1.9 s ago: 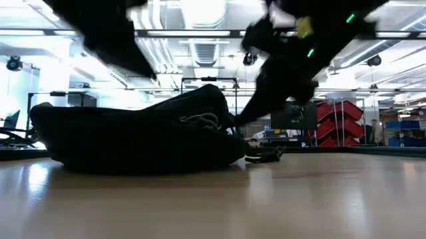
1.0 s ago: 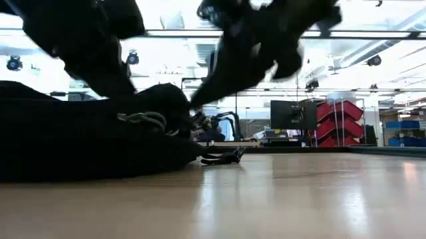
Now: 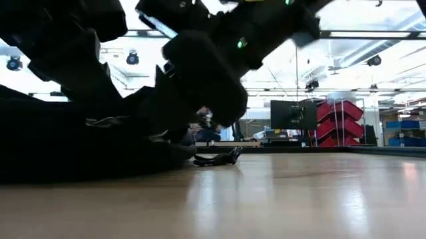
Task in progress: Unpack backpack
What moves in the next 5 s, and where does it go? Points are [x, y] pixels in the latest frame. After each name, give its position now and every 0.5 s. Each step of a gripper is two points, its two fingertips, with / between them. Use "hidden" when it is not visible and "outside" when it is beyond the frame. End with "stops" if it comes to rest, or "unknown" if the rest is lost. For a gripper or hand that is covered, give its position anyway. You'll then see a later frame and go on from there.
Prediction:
black backpack: [77, 137] [95, 139] [110, 140] [120, 137] [167, 125] [251, 120] [256, 123] [262, 127] [244, 133] [256, 131] [259, 130]
left gripper: [120, 116]/[124, 112] [118, 124]/[122, 121] [116, 132]/[120, 128] [118, 120]/[121, 117] [97, 86]/[102, 82] [86, 139]/[97, 135] [104, 137]/[118, 132] [122, 135]/[139, 128] [152, 135]/[165, 123] [142, 135]/[158, 122] [140, 134]/[156, 122]
right gripper: [147, 132]/[142, 122] [199, 131]/[194, 124] [241, 127]/[236, 123] [245, 101]/[240, 99] [229, 44]/[224, 40] [200, 60]/[195, 55] [217, 77]/[211, 72] [234, 94]/[226, 89] [271, 129]/[263, 123] [245, 121]/[234, 104] [244, 118]/[234, 101]

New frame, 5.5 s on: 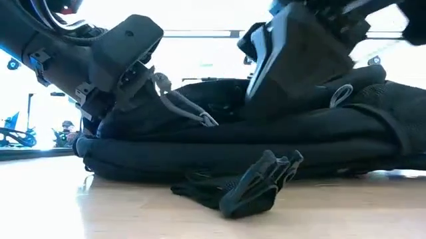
black backpack: [258, 129] [230, 133] [141, 137] [141, 141] [150, 131] [144, 116] [138, 106] [138, 101] [141, 98] [143, 98] [150, 95]
left gripper: [141, 133]/[157, 121] [186, 96]/[191, 85] [228, 40]/[220, 72] [245, 144]/[248, 138] [207, 97]/[211, 93] [207, 61]/[211, 56] [202, 40]/[206, 35] [196, 19]/[201, 15] [195, 7]/[199, 3] [195, 7]/[200, 3] [190, 3]/[194, 0]
right gripper: [253, 119]/[246, 106] [278, 133]/[271, 126] [274, 138]/[267, 132] [261, 143]/[256, 135] [267, 84]/[262, 80] [267, 105]/[262, 99] [243, 64]/[239, 58] [243, 45]/[238, 35] [242, 45]/[238, 34] [224, 31]/[221, 23] [226, 24]/[222, 17]

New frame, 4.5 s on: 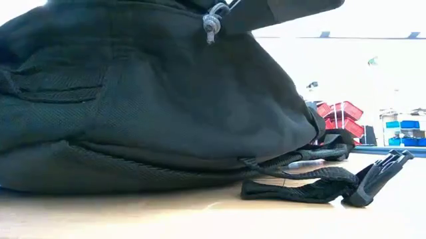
black backpack: [143, 98] [150, 95] [156, 85] [158, 95] [158, 104] [155, 104] [148, 105] [141, 106] [136, 105] [131, 104] [126, 105]
left gripper: [195, 7]/[200, 3] [190, 3]/[194, 0] outside outside [167, 19]/[172, 15] [164, 29]/[169, 24] [166, 32]/[171, 28] [168, 36]/[173, 31] [167, 36]/[172, 31] [165, 33]/[170, 27] [161, 37]/[166, 31]
right gripper: [224, 31]/[221, 23] [226, 24]/[222, 17] [272, 7]/[266, 1] [258, 22]/[251, 16] [248, 35]/[240, 28] outside outside [257, 88]/[246, 80] [263, 93]/[253, 84] [263, 97]/[254, 88] [263, 94]/[256, 89]

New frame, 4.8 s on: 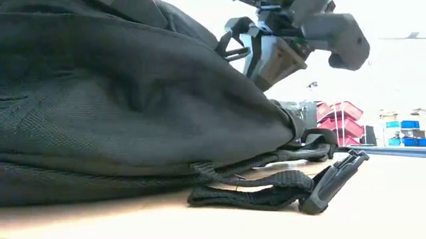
black backpack: [125, 104] [128, 107] [130, 111] [178, 124] [237, 121] [233, 126] stops
left gripper: [164, 31]/[169, 26] [157, 44]/[161, 39] [165, 55]/[169, 50] [207, 71]/[212, 66] [262, 58]/[266, 53] [238, 63]/[247, 53] [157, 57]/[163, 44] [113, 55]/[113, 46] [105, 39]/[104, 33] [106, 50]/[105, 44] [109, 65]/[107, 60]
right gripper: [254, 95]/[247, 88] [275, 94]/[270, 89] [283, 92]/[278, 88] [305, 75]/[298, 69] [315, 51]/[317, 47] [322, 51]/[322, 47] [322, 58]/[321, 54] [332, 61]/[332, 57] [344, 55]/[344, 50] [343, 60]/[343, 55] [342, 64]/[342, 59]

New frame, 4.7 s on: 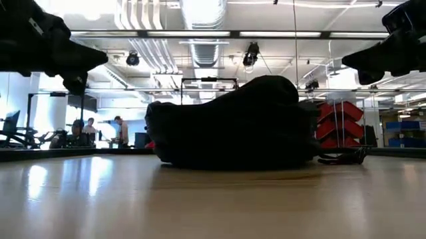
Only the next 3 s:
left gripper: [108, 60]/[106, 55] [109, 68]/[108, 63] [110, 75]/[110, 71] [112, 83]/[111, 79] [112, 86]/[111, 82] [112, 90]/[111, 86] [112, 92]/[111, 88]

